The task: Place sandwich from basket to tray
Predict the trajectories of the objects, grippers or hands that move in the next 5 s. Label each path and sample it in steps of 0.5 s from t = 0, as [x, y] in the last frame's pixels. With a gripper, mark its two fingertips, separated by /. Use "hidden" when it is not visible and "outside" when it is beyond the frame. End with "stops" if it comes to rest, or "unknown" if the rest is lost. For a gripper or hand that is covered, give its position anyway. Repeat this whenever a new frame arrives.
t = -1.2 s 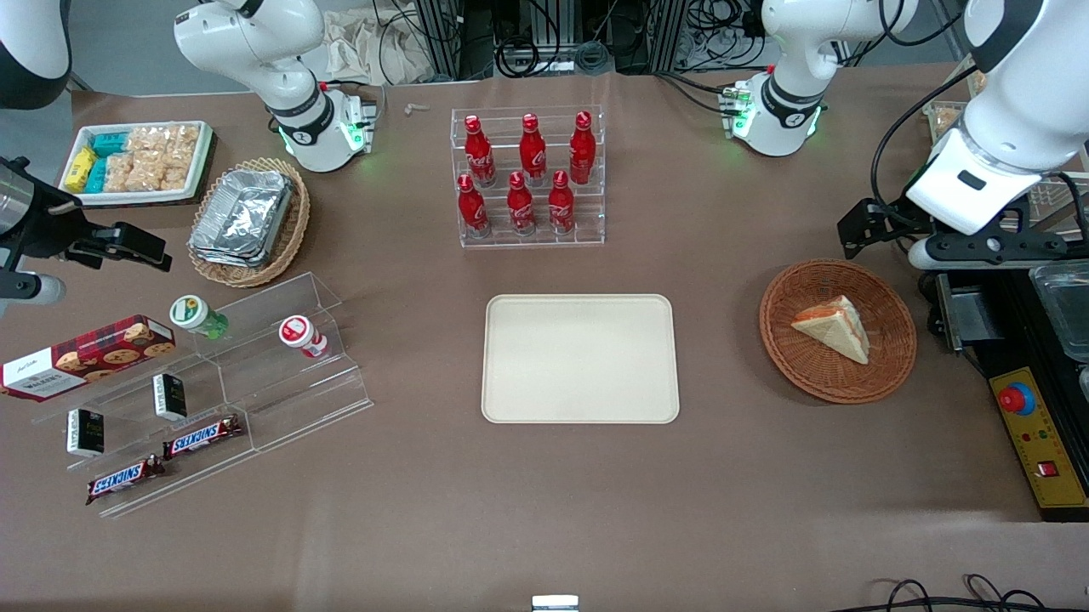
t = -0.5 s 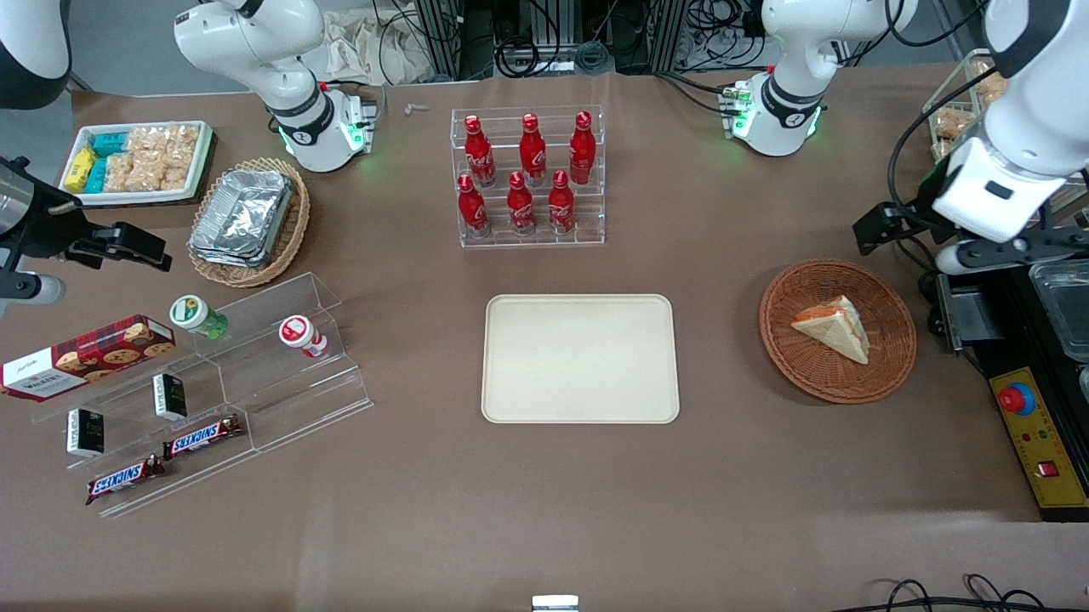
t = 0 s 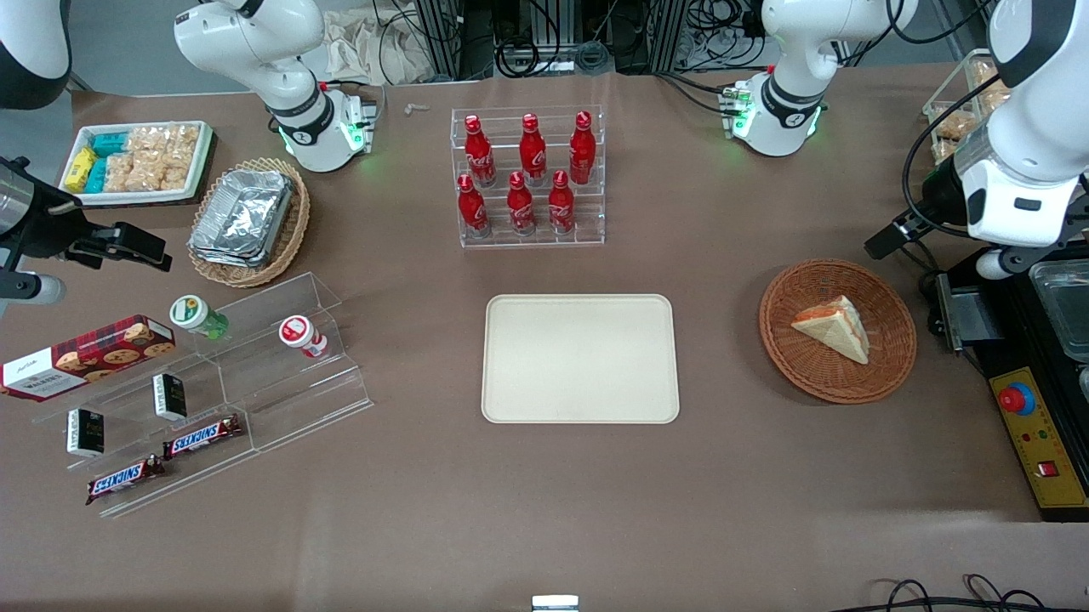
triangular sandwich: [834, 326] [834, 326] [834, 326] [834, 326] [834, 326] [834, 326] [834, 326] [834, 326] [839, 317] [846, 297] [781, 298]
gripper: [873, 256]/[923, 221] [901, 255]/[932, 211] [887, 281]/[907, 235] [864, 317]/[883, 273] [849, 325]/[867, 282] [844, 329]/[860, 288] [836, 332]/[851, 292] [831, 335]/[844, 301] [841, 331]/[846, 315] [846, 299]/[851, 289] [779, 290]/[789, 284]

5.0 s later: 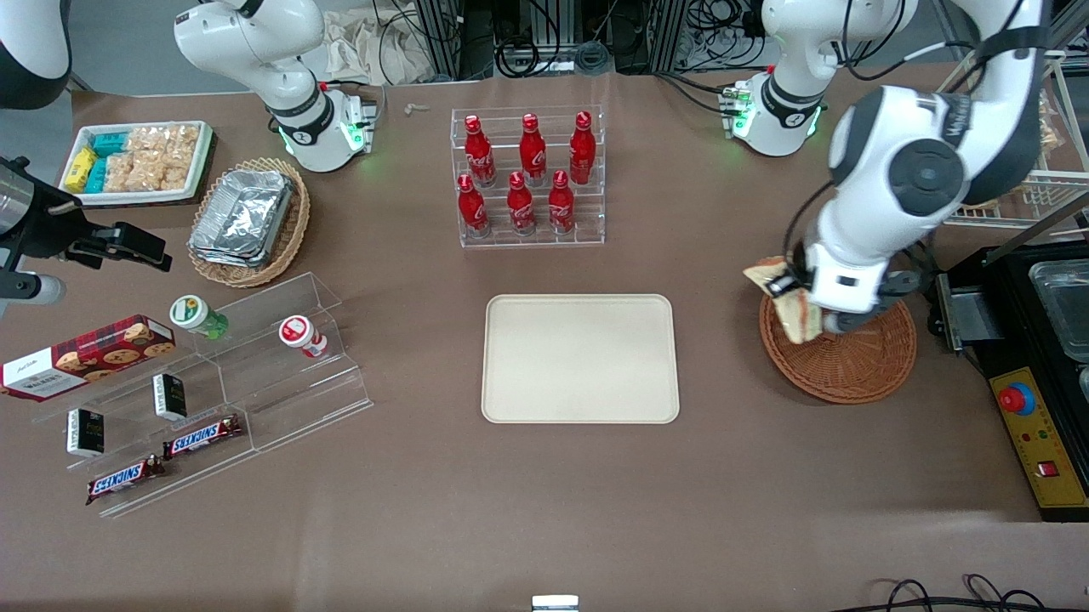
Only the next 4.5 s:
triangular sandwich: [786, 296] [723, 325] [663, 354] [651, 366] stops
gripper: [788, 292]/[797, 285] [697, 300]/[708, 297] [663, 332]/[674, 332] [654, 355]/[664, 355] [651, 359]/[664, 358] [639, 362]/[679, 362] [641, 366]/[691, 365] [712, 347]/[770, 341] [789, 309]/[853, 302] [885, 260]/[953, 248]

